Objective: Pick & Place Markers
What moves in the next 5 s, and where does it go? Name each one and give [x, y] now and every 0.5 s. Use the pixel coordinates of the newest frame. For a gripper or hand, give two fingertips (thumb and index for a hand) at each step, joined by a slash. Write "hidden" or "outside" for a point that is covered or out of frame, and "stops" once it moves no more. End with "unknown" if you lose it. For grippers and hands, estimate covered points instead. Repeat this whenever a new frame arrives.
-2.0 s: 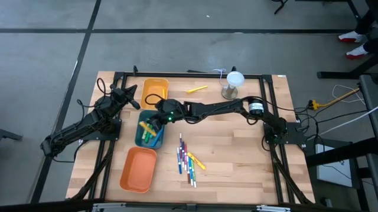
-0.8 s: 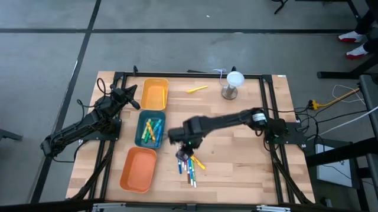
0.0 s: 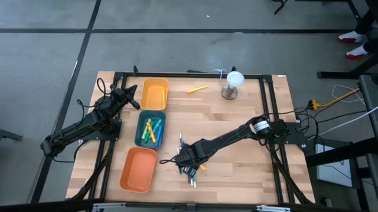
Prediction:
thick yellow marker: [196, 161] [198, 160] [200, 156] [201, 153] [202, 151] [207, 137] [205, 132] hidden hidden [188, 128] [179, 127]
robot's right gripper: [192, 163]/[195, 157] [196, 163]/[199, 157] [194, 157]/[197, 152] [197, 155]/[199, 150] [198, 151]/[199, 149] [203, 136]/[204, 134] [198, 128]/[199, 126] [182, 126]/[183, 124] [185, 125]/[185, 123] [187, 127]/[188, 125] [172, 126]/[173, 124]

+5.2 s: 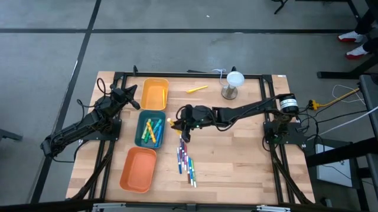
thick yellow marker: [175, 126] [167, 121] [155, 122] [150, 124] [150, 126] [152, 125] [153, 123] stops
robot's right gripper: [171, 126]/[172, 123] [166, 121]/[166, 118] [153, 120]/[153, 117] [147, 122]/[148, 120] [148, 122]/[150, 118] [148, 126]/[150, 122] [150, 135]/[150, 131] [159, 140]/[159, 135] [174, 133]/[173, 127] [179, 102]/[179, 97] [186, 88]/[185, 83]

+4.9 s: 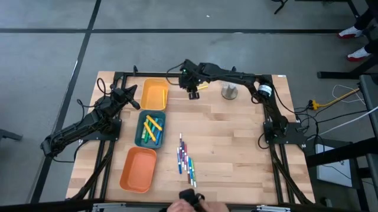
thin yellow pen: [197, 90] [197, 90] [197, 90] [197, 90] [197, 90] [199, 88] [192, 87] [180, 86] [167, 85] [159, 87] [152, 88]
hand on the left: [190, 211]/[194, 208] [196, 204]/[197, 197] [196, 198]/[198, 192] [196, 193]/[199, 187] [197, 187]/[200, 182] [195, 188]/[199, 182] [191, 193]/[194, 188] [184, 202]/[188, 198] [177, 211]/[181, 208] outside outside
hand on the right: [204, 210]/[200, 201] [207, 203]/[203, 195] [209, 200]/[205, 192] [211, 198]/[208, 189] [213, 195]/[210, 187] [213, 195]/[210, 187] [206, 199]/[203, 191] [196, 205]/[191, 197] [186, 210]/[179, 204] outside outside
robot's right gripper: [185, 89]/[184, 84] [188, 91]/[186, 87] [191, 91]/[190, 87] [194, 92]/[193, 88] [196, 91]/[196, 89] [197, 89]/[197, 88] [194, 86]/[194, 85] [186, 84]/[186, 83] [169, 85]/[168, 83] [153, 82]/[153, 81] [151, 87]/[151, 86]

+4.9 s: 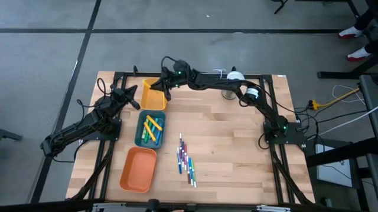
thin yellow pen: [152, 88] [151, 88] [151, 84] [152, 102] stops
robot's right gripper: [151, 85]/[151, 84] [150, 86]/[150, 85] [150, 81]/[150, 80] [151, 83]/[152, 82] [151, 88]/[152, 87] [150, 102]/[150, 97] [184, 126]/[182, 119] [228, 128]/[225, 121] [240, 128]/[237, 120] [243, 124]/[242, 116] [240, 129]/[238, 122]

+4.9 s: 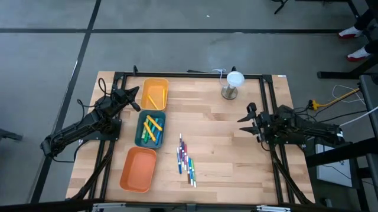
robot's left gripper: [139, 87]/[139, 87] [139, 87]/[139, 87] [139, 87]/[140, 87] [144, 91]/[144, 92] [151, 96]/[152, 101] [167, 107]/[168, 111] [179, 127]/[178, 131] [181, 138]/[179, 141] [177, 147]/[174, 149] [182, 157]/[178, 158] [183, 162]/[179, 162]

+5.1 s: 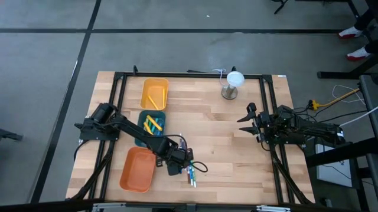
dark blue and white marker: [179, 160] [179, 160] [179, 160] [179, 160] [179, 159] [181, 159] [186, 158] [192, 156] [193, 154] [183, 156] [173, 154]
light blue and white marker: [191, 171] [191, 171] [191, 171] [191, 171] [191, 171] [193, 171] [199, 171] [205, 172] [209, 172] stops
green and white marker: [194, 174] [194, 174] [194, 174] [194, 174] [194, 173] [196, 173] [202, 173] [208, 173] [213, 174] stops
robot's left gripper: [182, 162]/[179, 162] [184, 162]/[180, 163] [182, 162]/[179, 163] [181, 163]/[178, 164] [181, 162]/[180, 162] [181, 162]/[180, 162] [188, 161]/[187, 162] [201, 157]/[200, 158] [199, 153]/[198, 154] [187, 158]/[187, 159] [172, 153]/[172, 154]

